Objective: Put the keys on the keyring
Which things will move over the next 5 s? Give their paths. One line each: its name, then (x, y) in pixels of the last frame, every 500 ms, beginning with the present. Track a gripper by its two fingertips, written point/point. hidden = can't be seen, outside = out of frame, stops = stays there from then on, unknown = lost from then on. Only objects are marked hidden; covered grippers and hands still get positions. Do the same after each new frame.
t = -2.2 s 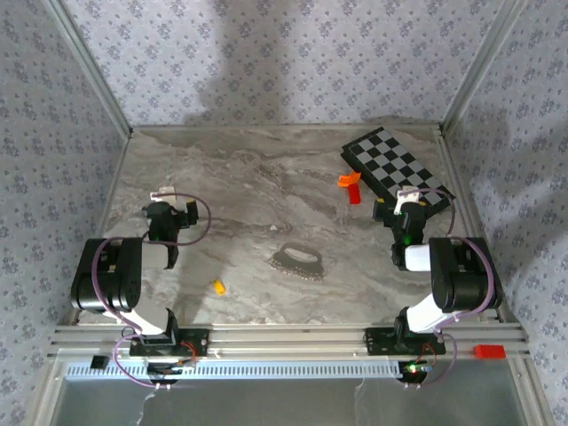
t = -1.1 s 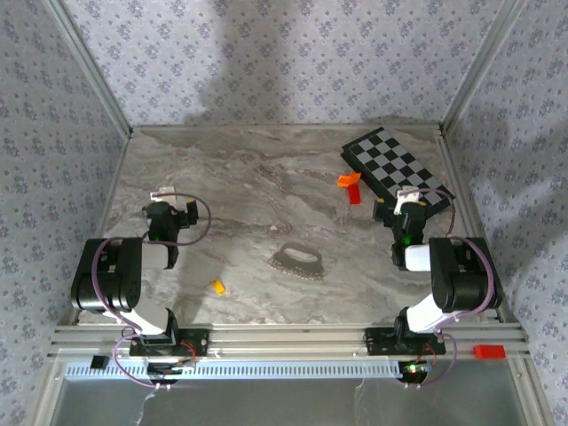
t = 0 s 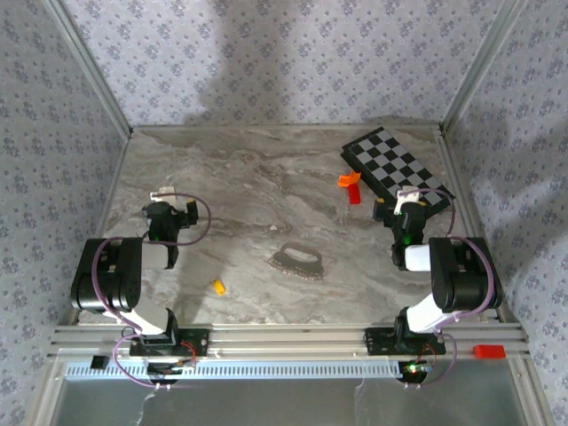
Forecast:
robot's left gripper: (156, 206)/(187, 201) (156, 206)/(187, 201) (157, 203)/(188, 200) (194, 192)/(226, 194) (237, 226)/(260, 230) (249, 242)/(265, 243) (261, 249)/(271, 249) (267, 248)/(274, 249) (269, 251)/(274, 251) stops
robot's right gripper: (383, 200)/(414, 203) (383, 201)/(414, 204) (379, 194)/(411, 195) (363, 182)/(398, 184) (320, 225)/(348, 217) (307, 251)/(332, 239) (309, 253)/(335, 241) (309, 253)/(335, 240) stops

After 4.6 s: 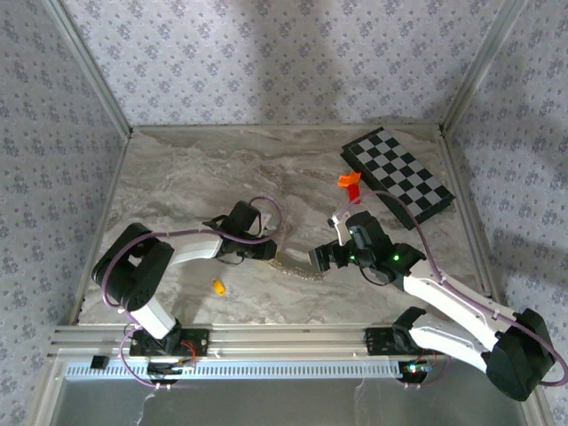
metal keyring plate with rings: (296, 262) (296, 262) (298, 260) (282, 261) (289, 272) (293, 281) (294, 288) (294, 286) (292, 281) (290, 273) (289, 270)
robot's left gripper: (272, 252)/(275, 252) (273, 251)/(274, 251) (282, 240)/(282, 240) (285, 249)/(285, 249) (283, 255)/(283, 256) (284, 260)/(284, 260) (285, 260)/(285, 260) (287, 259)/(287, 259) (287, 256)/(287, 261) (282, 251)/(284, 265) (283, 247)/(285, 261)
robot's right gripper: (312, 253)/(339, 240) (313, 251)/(340, 239) (311, 248)/(334, 231) (312, 254)/(326, 222) (304, 263)/(313, 232) (294, 269)/(299, 246) (290, 266)/(293, 253) (289, 262)/(290, 258) (290, 260)/(290, 259) (296, 260)/(296, 260) (297, 256)/(297, 256)

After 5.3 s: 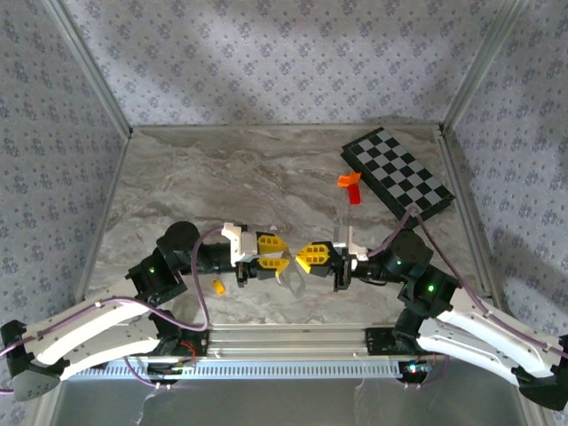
robot's left gripper: (288, 247)/(289, 259) (291, 252)/(291, 256) (290, 256)/(290, 256) (285, 258)/(285, 258) (282, 263)/(282, 263) (282, 264)/(282, 264) (282, 253)/(283, 265) (280, 250)/(281, 261) (287, 249)/(288, 259) stops
robot's right gripper: (297, 256)/(297, 256) (297, 257)/(297, 257) (297, 258)/(298, 253) (297, 270)/(301, 250) (290, 269)/(294, 256) (287, 265)/(288, 260) (290, 264)/(290, 263) (299, 251)/(299, 250) stops

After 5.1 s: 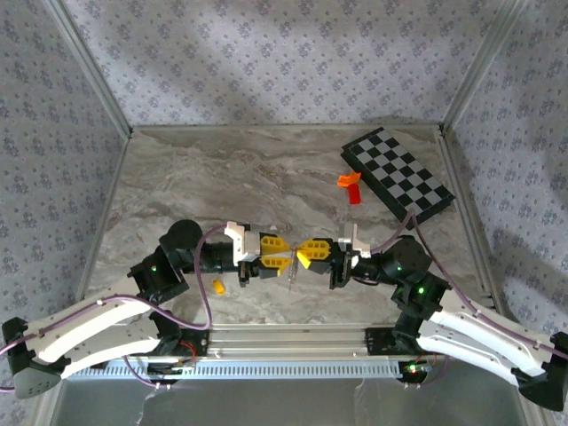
metal keyring plate with rings: (293, 270) (293, 271) (292, 273) (292, 274) (293, 276) (290, 276) (283, 275) (285, 278) (286, 281) (288, 279) (290, 277)
robot's left gripper: (290, 247)/(291, 258) (290, 248)/(291, 258) (290, 248)/(291, 259) (293, 252)/(294, 260) (294, 256)/(294, 256) (287, 255)/(287, 255) (282, 262)/(282, 263) (282, 262)/(282, 262) (282, 254)/(283, 265) (285, 251)/(286, 261) (289, 253)/(289, 262)
robot's right gripper: (297, 252)/(297, 251) (298, 253)/(298, 253) (299, 255)/(299, 254) (297, 256)/(297, 255) (297, 257)/(297, 256) (298, 270)/(301, 253) (288, 269)/(291, 256) (287, 267)/(288, 260) (289, 266)/(289, 265) (296, 261)/(296, 261) (294, 261)/(294, 261)

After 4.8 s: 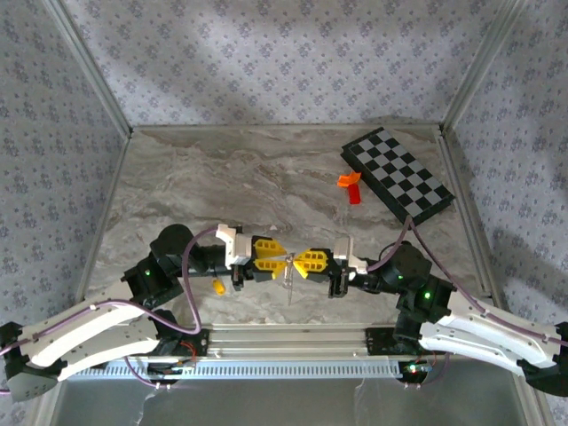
metal keyring plate with rings: (288, 278) (292, 278) (294, 282) (288, 280) (278, 276) (267, 272) (255, 277) (257, 272) (252, 272) stops
robot's left gripper: (286, 252)/(287, 261) (289, 256)/(290, 260) (291, 258)/(291, 259) (290, 259)/(291, 259) (279, 249)/(279, 249) (265, 252)/(265, 252) (251, 256)/(251, 256) (248, 256)/(248, 256) stops
robot's right gripper: (295, 261)/(295, 261) (293, 261)/(293, 260) (293, 261)/(293, 261) (292, 266)/(295, 250) (302, 255)/(316, 225) (290, 234)/(313, 218) (253, 243)/(265, 231) (231, 262)/(235, 244) (227, 282)/(227, 260) (223, 284)/(222, 266) (221, 282)/(220, 270)

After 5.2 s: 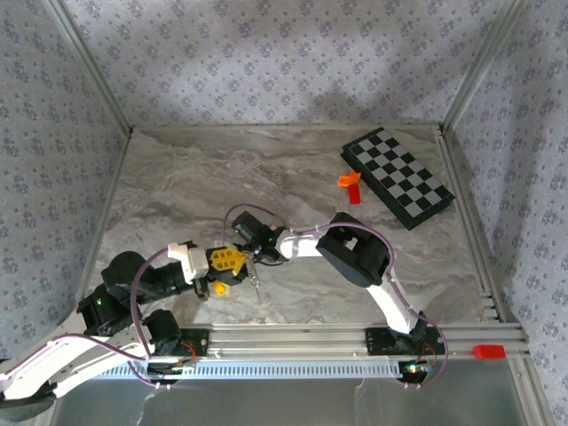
metal keyring plate with rings: (253, 275) (250, 274) (251, 276) (251, 276) (249, 276) (246, 276) (256, 275) (258, 274) (263, 276) (269, 279) (273, 281)
key with yellow tag: (217, 287) (217, 287) (215, 287) (223, 283) (242, 274) (272, 270) (287, 277) (297, 282) (293, 278) (289, 275) (289, 274)
robot's left gripper: (246, 255)/(246, 255) (246, 256)/(246, 256) (245, 257)/(245, 257) (243, 256)/(243, 257) (241, 257)/(241, 257) (241, 258)/(241, 258) (248, 258)/(248, 258) (254, 258)/(254, 258) (261, 261)/(261, 261) (268, 266)/(268, 266) (270, 267)/(270, 267)
robot's right gripper: (220, 281)/(219, 271) (218, 280)/(218, 274) (218, 282)/(217, 280) (219, 280)/(219, 280) (249, 269)/(250, 269) (280, 270)/(280, 270) (300, 281)/(300, 281) (302, 284)/(302, 284) (298, 272)/(298, 272) (292, 273)/(292, 273) (293, 277)/(293, 276)

